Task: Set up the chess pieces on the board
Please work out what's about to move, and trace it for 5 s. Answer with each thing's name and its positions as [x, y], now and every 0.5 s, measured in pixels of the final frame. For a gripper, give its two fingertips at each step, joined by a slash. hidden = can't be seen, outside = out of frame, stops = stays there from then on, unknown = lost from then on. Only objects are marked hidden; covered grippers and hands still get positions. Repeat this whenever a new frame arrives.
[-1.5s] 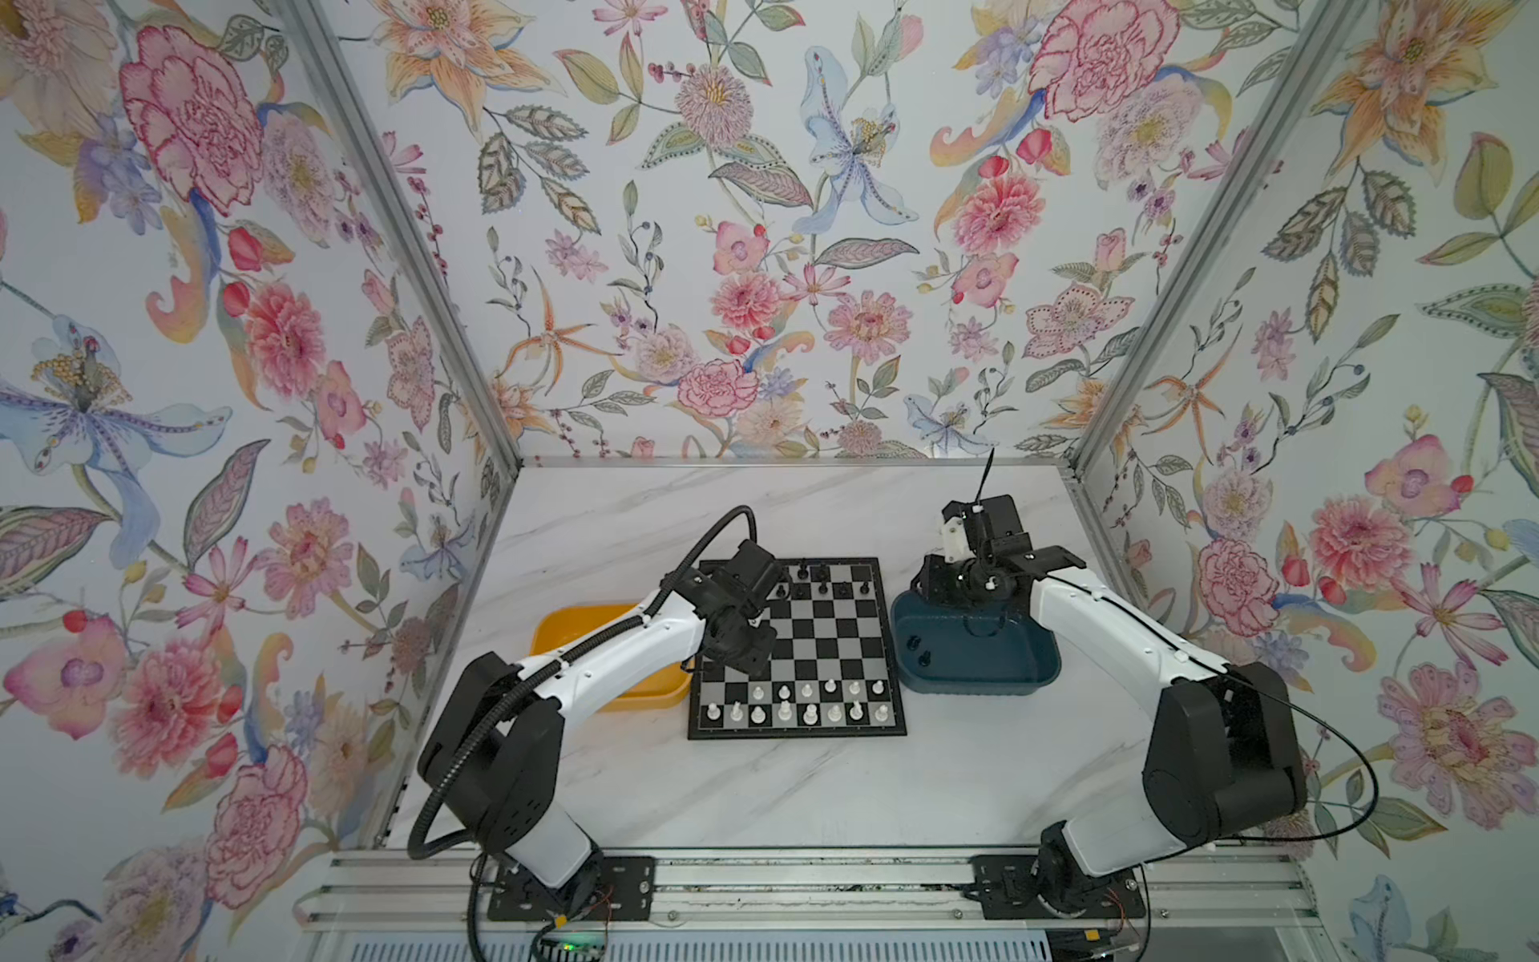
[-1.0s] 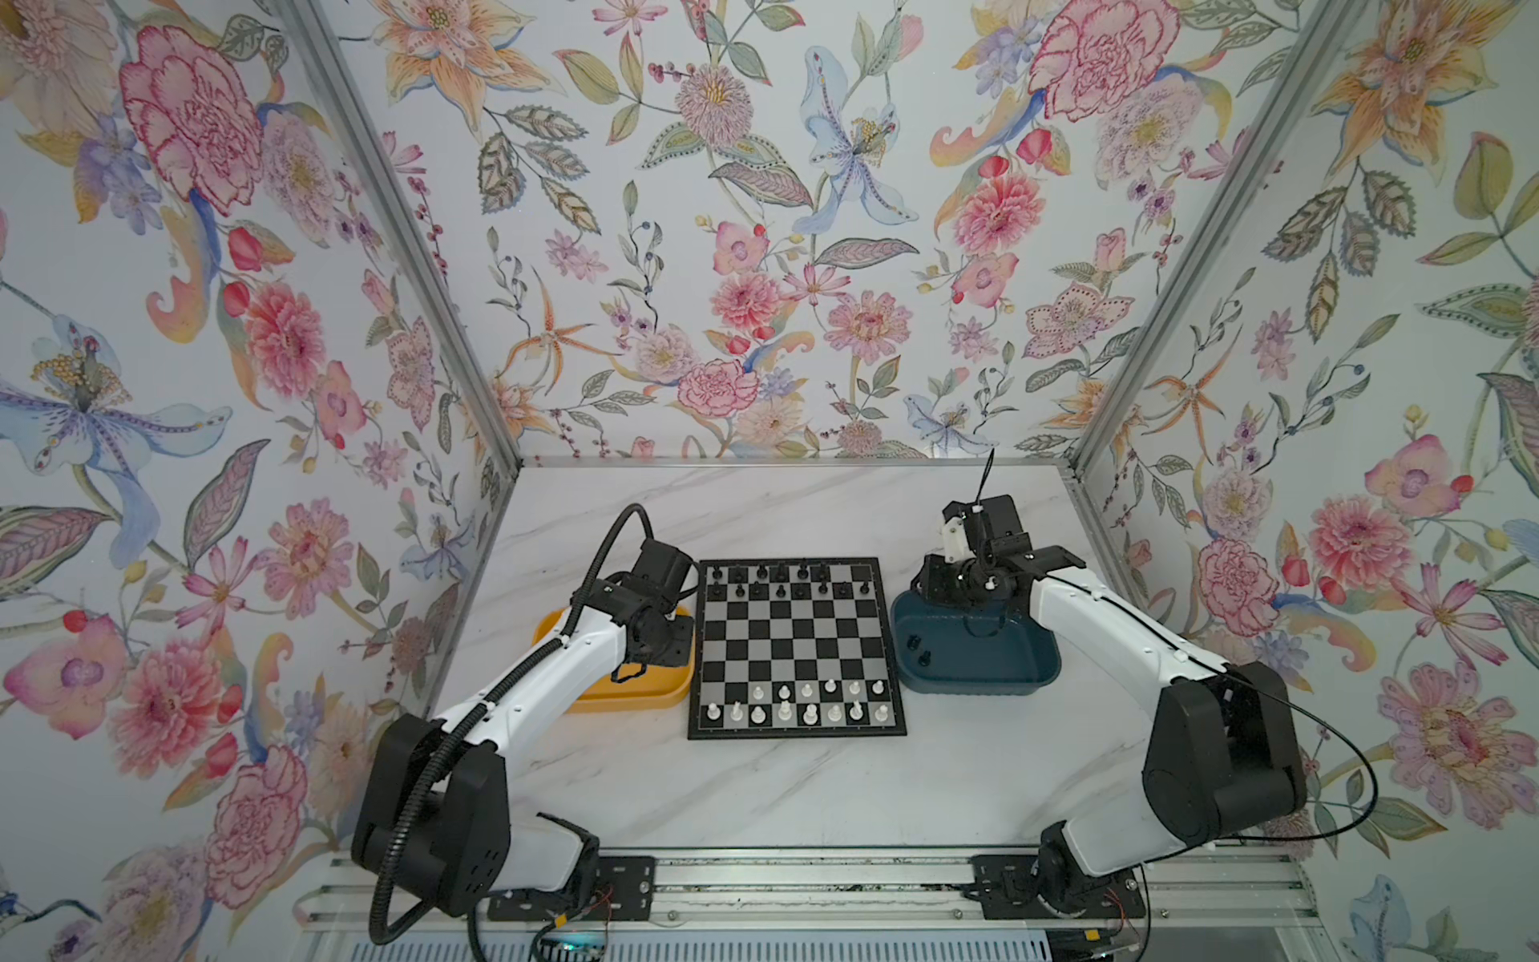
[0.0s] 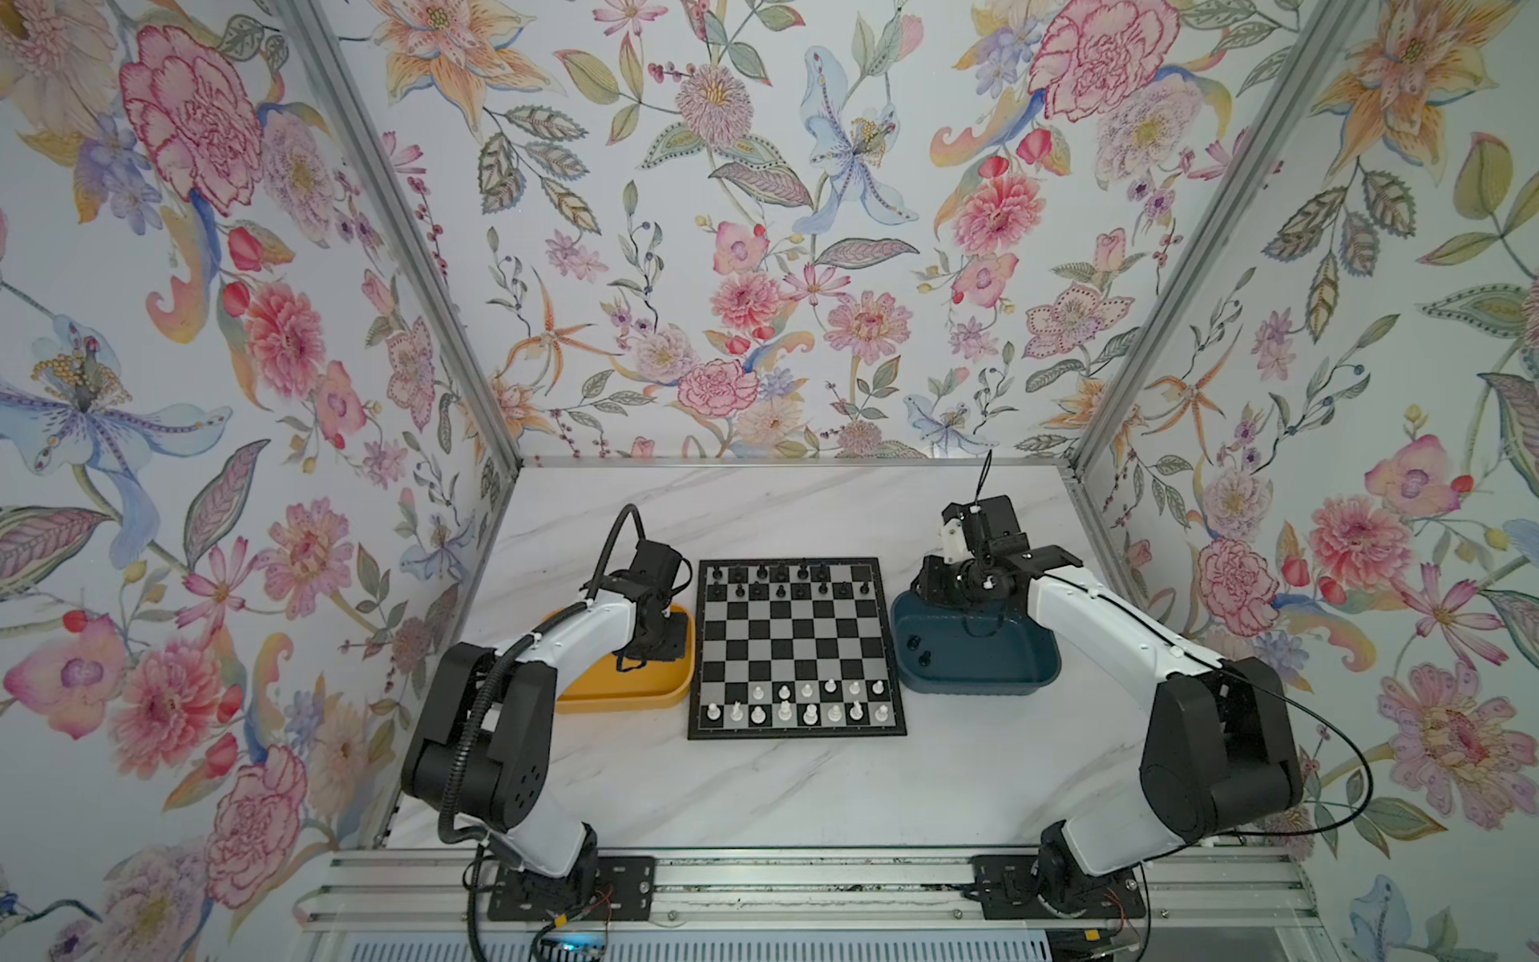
robot's left gripper: [653, 647]/[669, 648] [656, 650]/[669, 650] [662, 651]/[670, 651] [663, 648]/[667, 649] [678, 619]/[683, 619] [725, 644]/[729, 645] [737, 674]/[741, 675] [741, 682]/[745, 684] [742, 684]/[746, 686] [739, 686]/[749, 689] [739, 668]/[751, 672]

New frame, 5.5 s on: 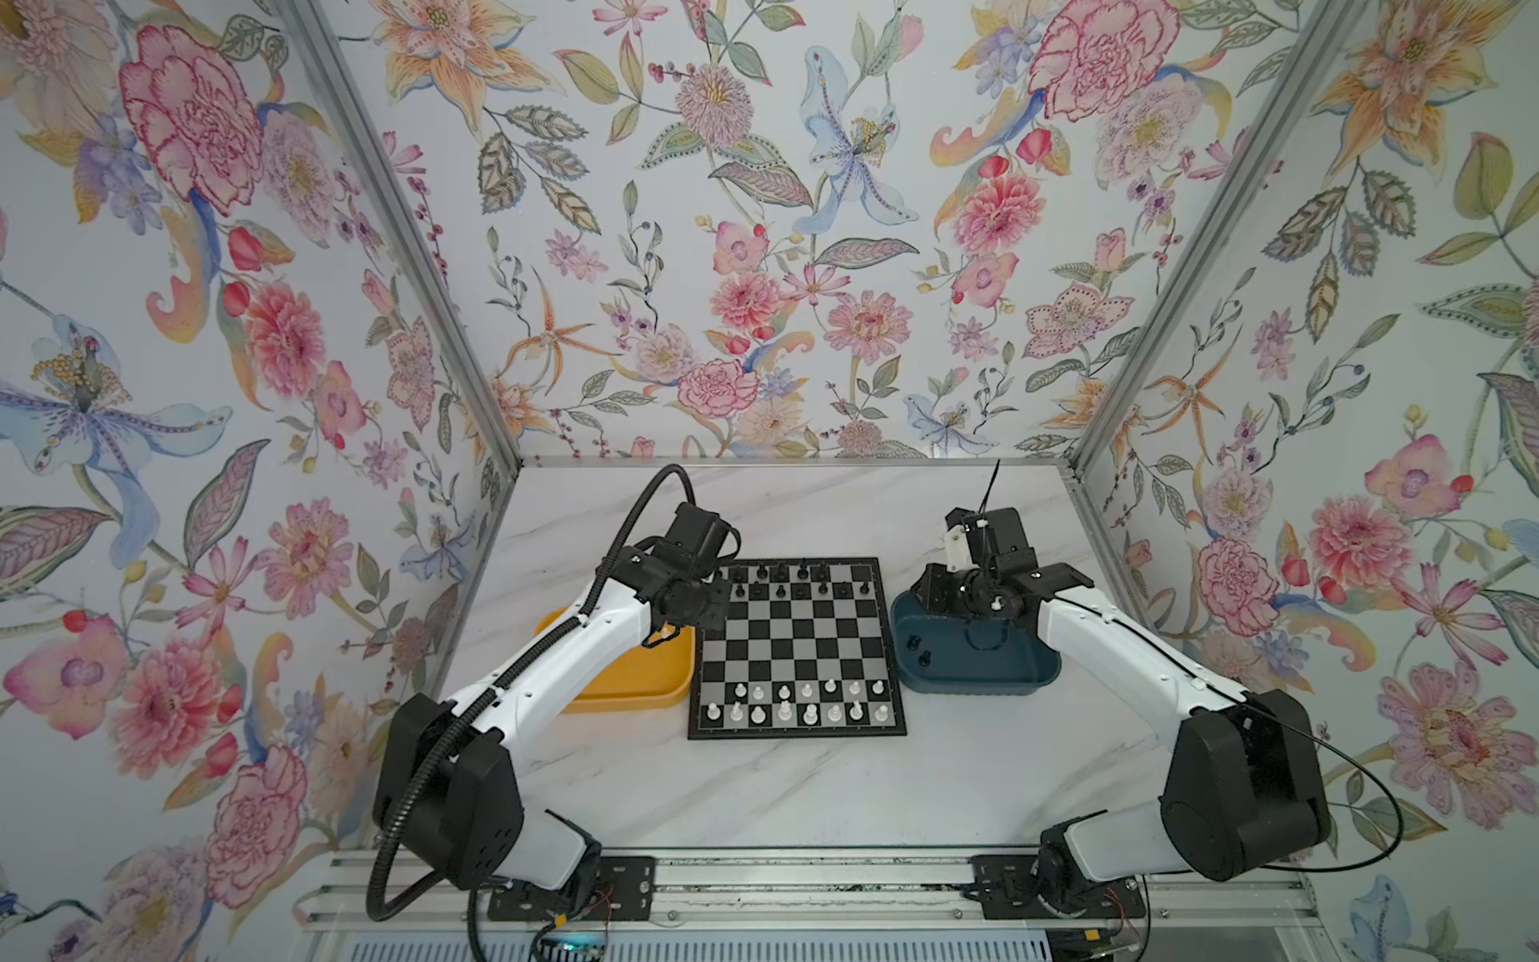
robot's left gripper: [697, 601]/[711, 604] [662, 597]/[676, 599] [655, 617]/[668, 618] [654, 626]/[666, 627] [658, 623]/[669, 623] [661, 626]/[671, 627] [663, 631]/[669, 632] [662, 630]/[666, 630] [706, 617]/[711, 619] [719, 667]/[724, 669] [714, 683]/[719, 685]

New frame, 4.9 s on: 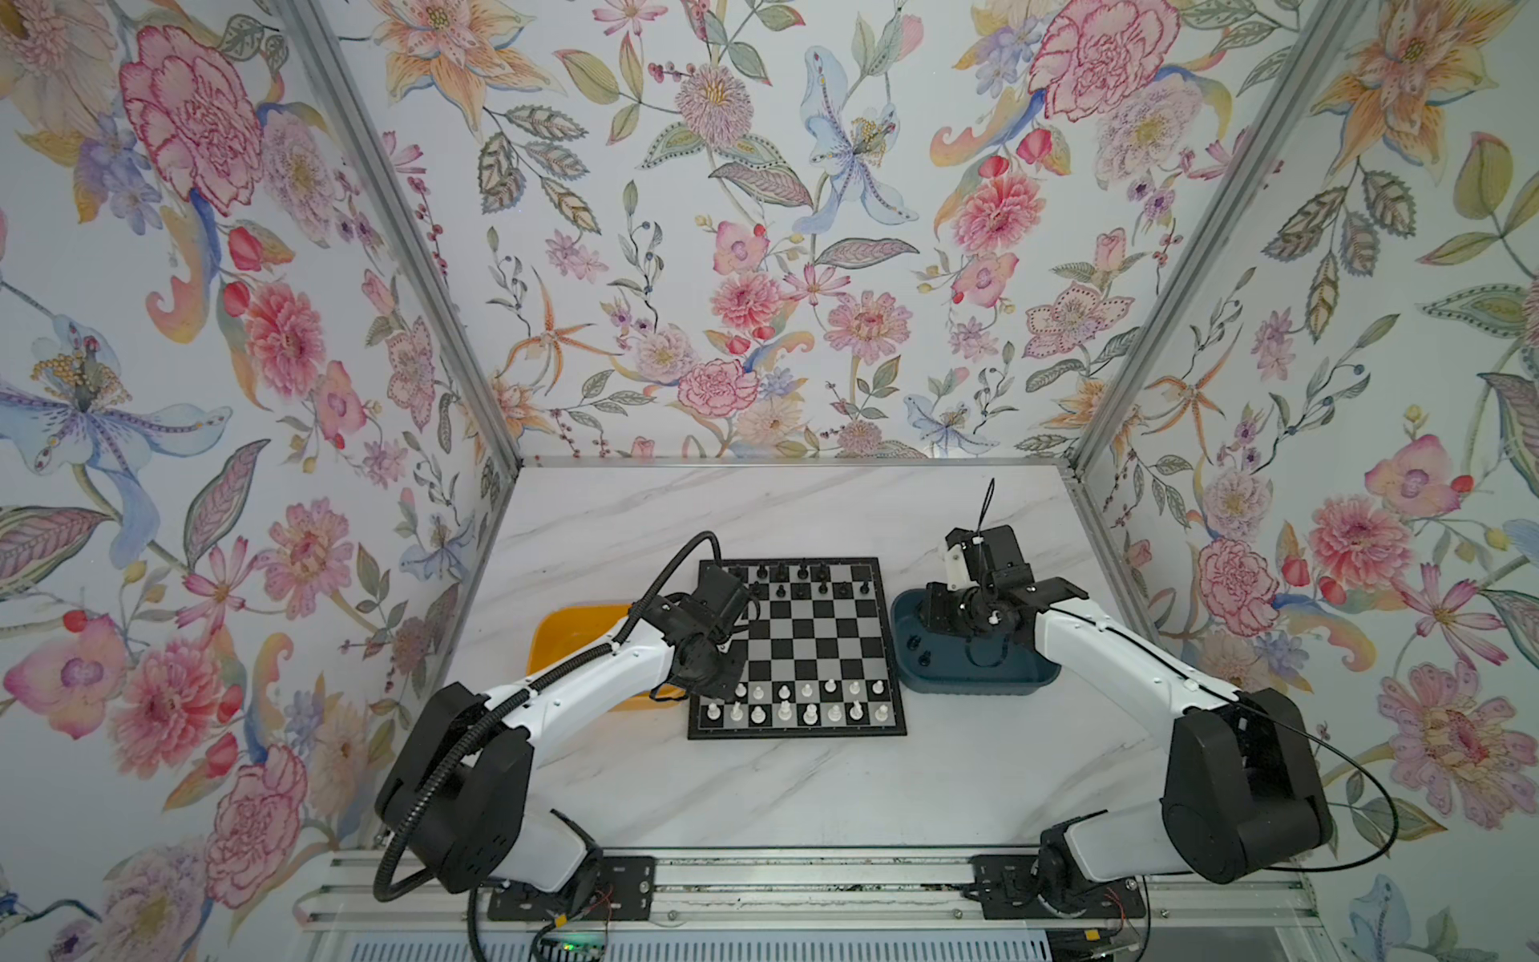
robot's left gripper: [716, 681]/[720, 682] [710, 691]/[714, 692] [709, 689]/[717, 692] [705, 686]/[719, 691] [709, 585]/[724, 589] [653, 507]/[671, 508] [653, 475]/[674, 474] stops
robot's right gripper: [915, 613]/[927, 615] [915, 611]/[927, 613] [915, 612]/[927, 614] [916, 612]/[928, 614] [929, 605]/[943, 608] [942, 616]/[957, 620] [934, 642]/[949, 646] [913, 631]/[932, 634] stops

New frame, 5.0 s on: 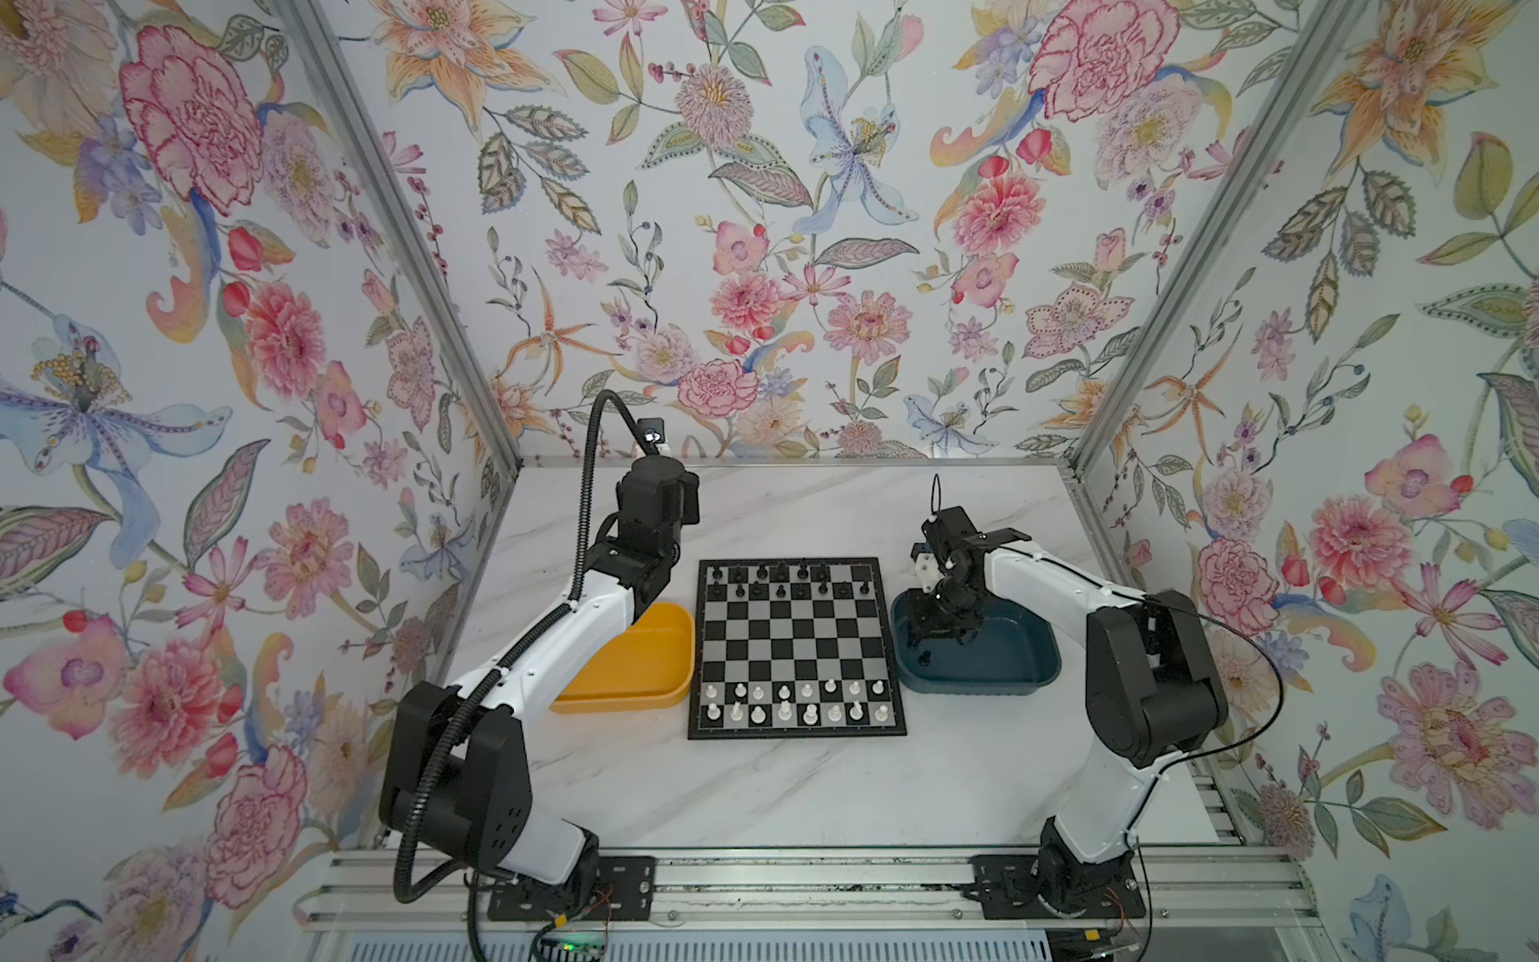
black pawn: [911, 642] [911, 642] [911, 642] [911, 642] [913, 638] [916, 628] [923, 599] hidden hidden [844, 572] [844, 575]
robot's left gripper: [649, 470]/[671, 469] [651, 472]/[673, 470] [651, 473]/[673, 472] [651, 474]/[673, 472] [651, 474]/[673, 472] [651, 474]/[673, 472] [642, 483]/[665, 482] [627, 499]/[651, 498] stops
robot's right gripper: [909, 636]/[924, 636] [906, 639]/[920, 639] [908, 641]/[917, 640] [910, 640]/[916, 640] [912, 640]/[915, 640] [919, 626]/[922, 626] [924, 597]/[926, 597] [890, 549]/[893, 549] [857, 545]/[859, 545] [844, 554]/[846, 554] [841, 563]/[843, 563]

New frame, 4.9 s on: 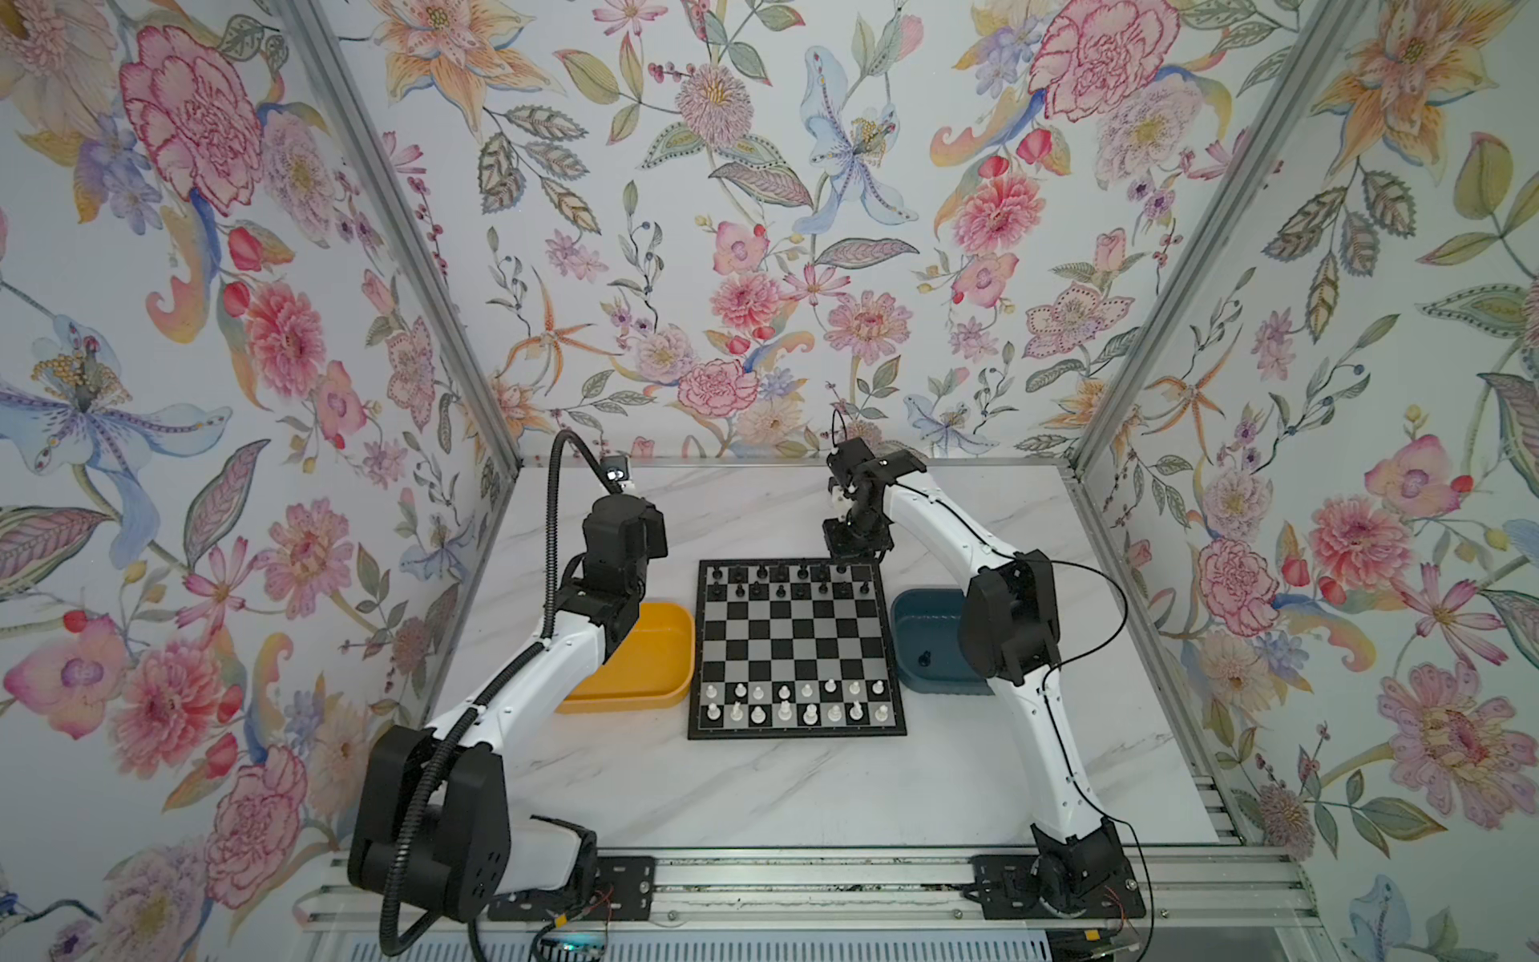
robot's right gripper: [841, 563]/[843, 562] [841, 566]/[843, 566] [841, 566]/[844, 566] [838, 568]/[847, 567] [835, 568]/[847, 566] [846, 547]/[861, 546] [890, 547]/[909, 546] [946, 620]/[967, 622] [928, 645]/[950, 647] [920, 649]/[942, 651] [919, 656]/[936, 658]

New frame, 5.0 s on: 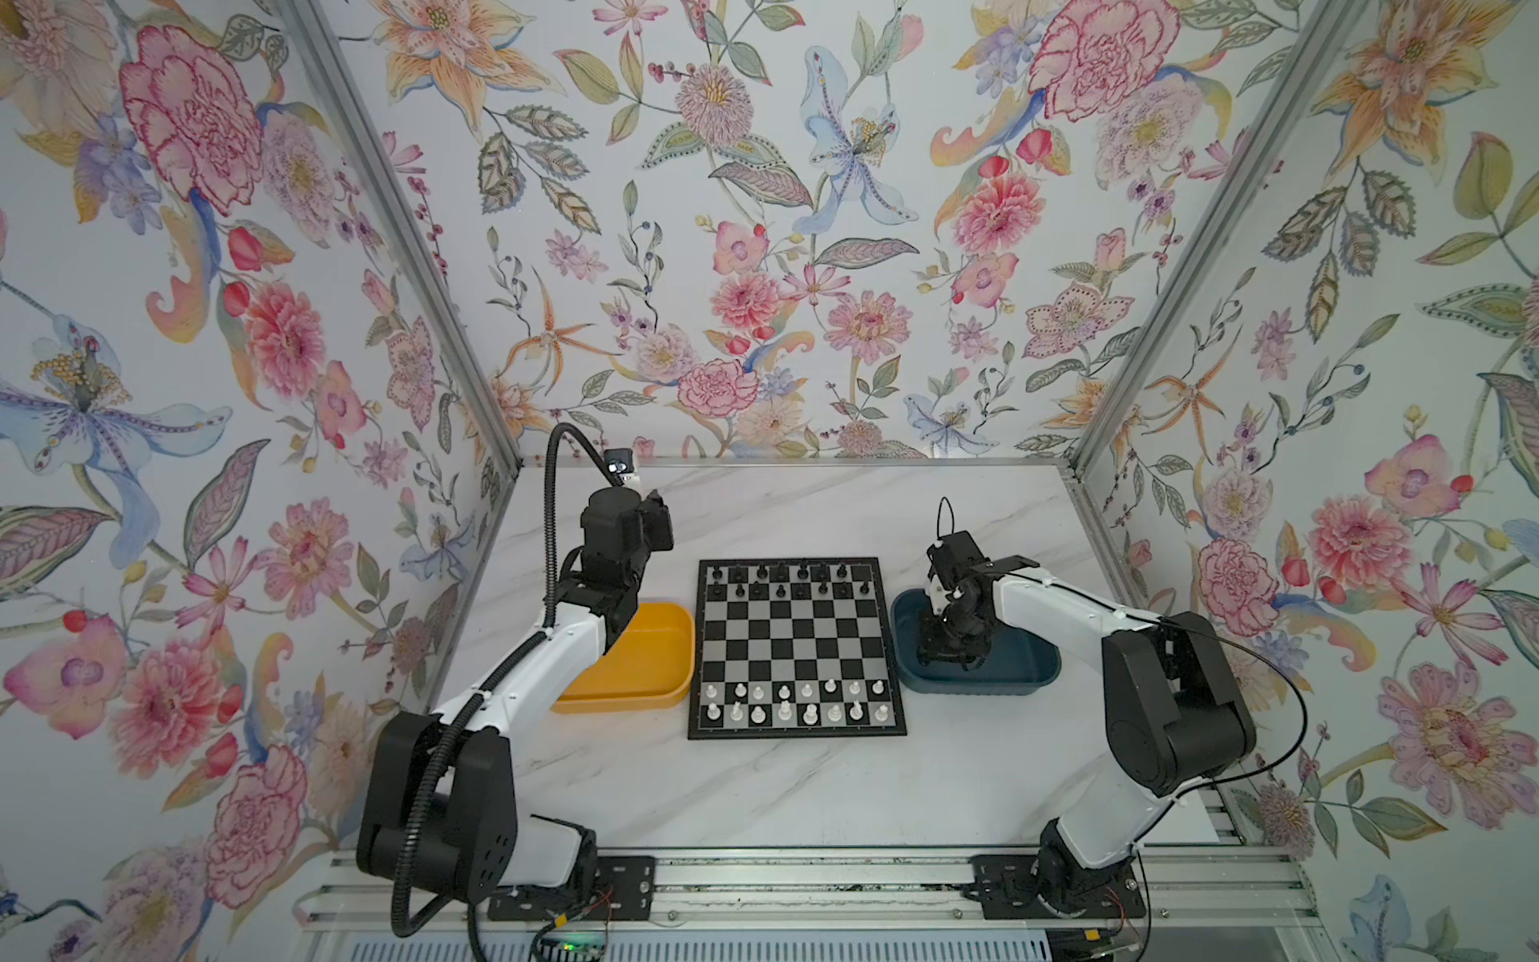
black pawn: [923, 657] [923, 657] [923, 655] [925, 645] [926, 630] hidden hidden hidden hidden [867, 577] [866, 582]
robot's right gripper: [919, 656]/[937, 658] [921, 658]/[932, 658] [925, 658]/[930, 658] [927, 646]/[932, 646] [928, 632]/[934, 632] [918, 600]/[924, 600] [888, 566]/[894, 565] [869, 554]/[874, 553] [864, 559]/[869, 558] stops

